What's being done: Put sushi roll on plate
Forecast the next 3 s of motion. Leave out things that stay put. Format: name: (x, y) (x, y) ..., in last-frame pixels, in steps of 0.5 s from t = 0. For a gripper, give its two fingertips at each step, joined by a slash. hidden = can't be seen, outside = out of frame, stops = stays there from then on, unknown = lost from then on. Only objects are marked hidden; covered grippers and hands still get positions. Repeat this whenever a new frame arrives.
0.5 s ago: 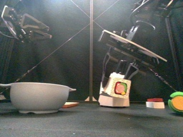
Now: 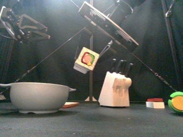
toy sushi roll: (86, 61) (78, 70) (70, 80) (64, 88) (65, 94) (67, 100) (67, 100)
right gripper: (75, 59)/(92, 65) (69, 70)/(84, 75) (63, 80)/(75, 85) (58, 89)/(69, 94) (58, 94)/(69, 98) (55, 93)/(71, 99) (59, 97)/(74, 101)

